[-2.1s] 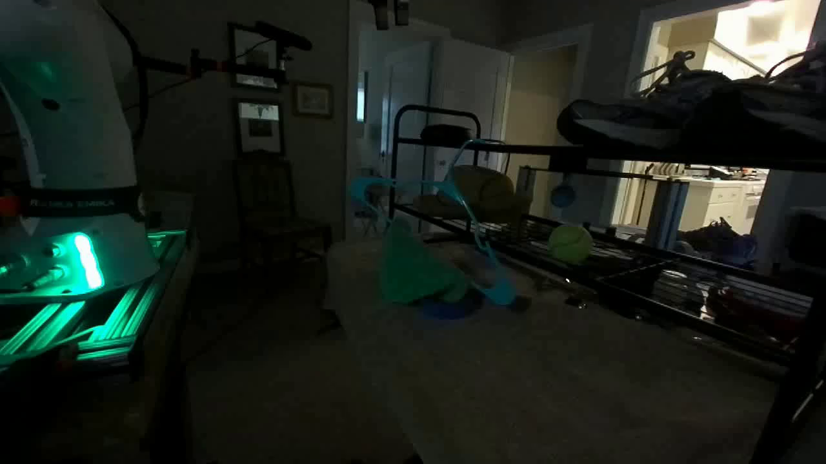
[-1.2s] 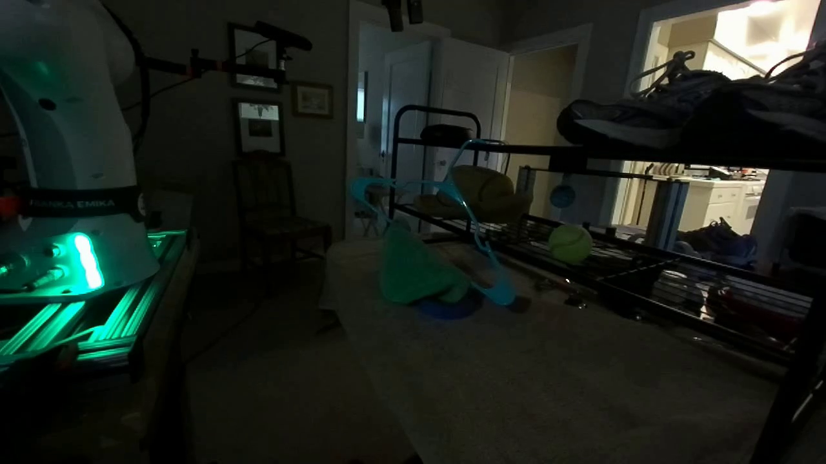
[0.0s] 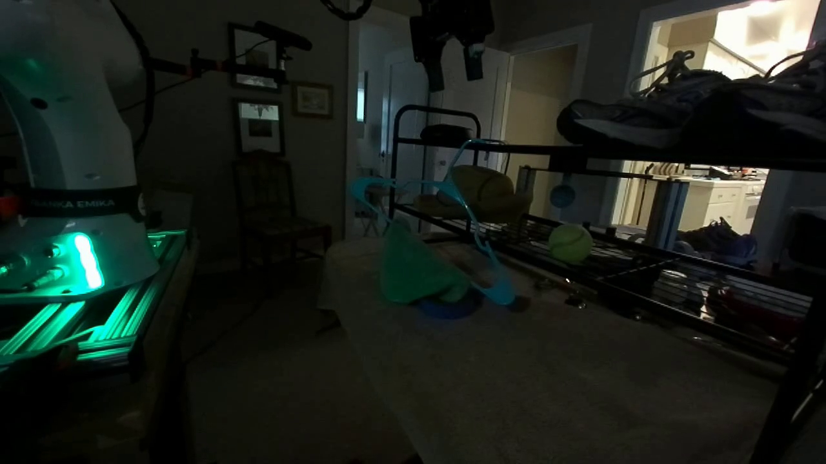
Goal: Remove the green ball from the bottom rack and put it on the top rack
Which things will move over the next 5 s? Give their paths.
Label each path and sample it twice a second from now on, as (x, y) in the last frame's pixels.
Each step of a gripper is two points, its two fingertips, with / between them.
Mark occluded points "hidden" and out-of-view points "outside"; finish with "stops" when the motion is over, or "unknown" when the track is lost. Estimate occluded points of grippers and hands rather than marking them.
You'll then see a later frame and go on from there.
gripper: (475, 80)/(439, 91) (497, 110)/(459, 120) (498, 108)/(460, 118) (517, 143)/(473, 151) (513, 184)/(469, 181) (541, 204)/(493, 198) (548, 210)/(499, 203) (546, 221)/(502, 210) (568, 238)/(520, 227) (579, 250)/(529, 241) (581, 253)/(531, 245)

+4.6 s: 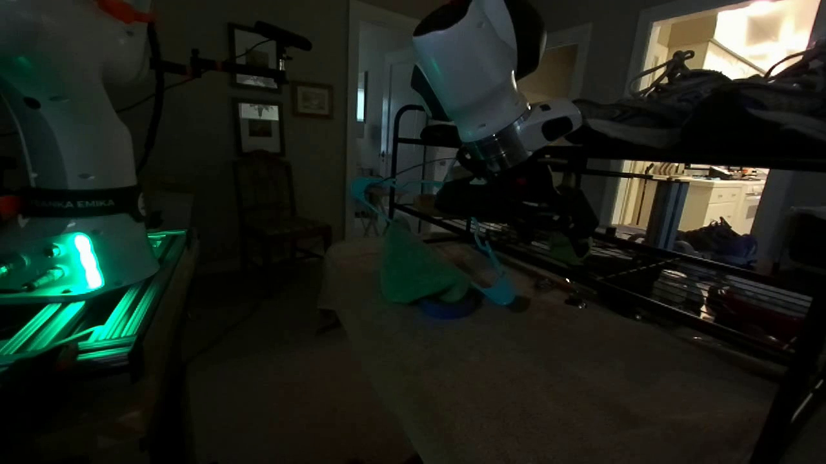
green tennis ball: (569, 244) (569, 244) (575, 245) (584, 244) stops
gripper: (580, 252)/(530, 242) (582, 252)/(531, 244) (580, 249)/(547, 245) (572, 250)/(559, 249) (563, 247)/(563, 247) (570, 243)/(548, 240) (576, 230)/(529, 224) (581, 223)/(532, 218) (598, 222)/(547, 217) (610, 231)/(557, 225) (619, 237)/(565, 231)

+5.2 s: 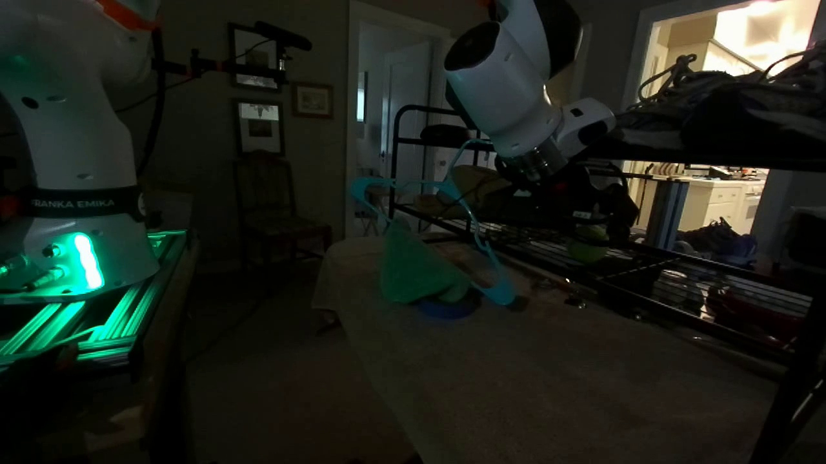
green tennis ball: (587, 244) (595, 245) (591, 243) (571, 236) (543, 226) (508, 221) (466, 233) (436, 212) (440, 131) (478, 76) (518, 80)
gripper: (620, 237)/(567, 232) (613, 241)/(578, 237) (613, 241)/(578, 237) (587, 234)/(555, 229) (561, 215)/(531, 211) (513, 220)/(488, 214) (464, 241)/(443, 231) (449, 219)/(430, 209) (451, 117)/(431, 115) (495, 65)/(472, 67) (533, 70)/(507, 73)

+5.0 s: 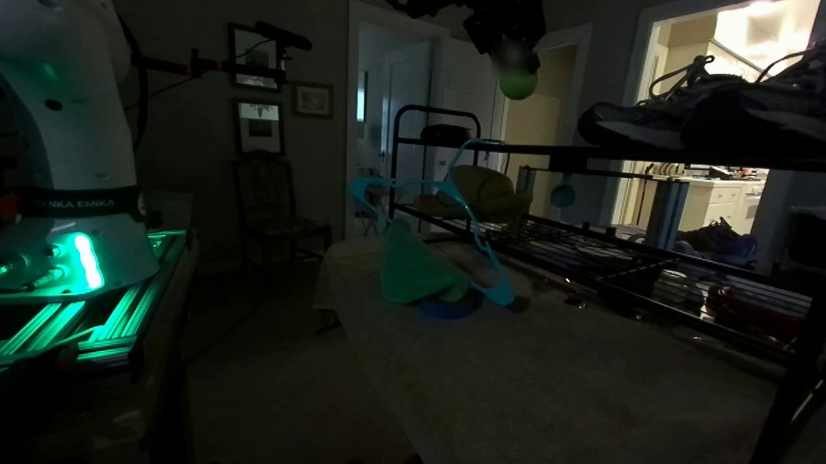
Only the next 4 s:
green tennis ball: (518, 80) (535, 101) (539, 128) (539, 131) stops
gripper: (533, 70)/(507, 73) (550, 94)/(524, 95) (555, 123)/(528, 122) (555, 126)/(527, 125) (555, 126)/(527, 126) (554, 126)/(511, 124) (563, 105)/(519, 109) (535, 104)/(496, 108) (482, 89)/(450, 94)

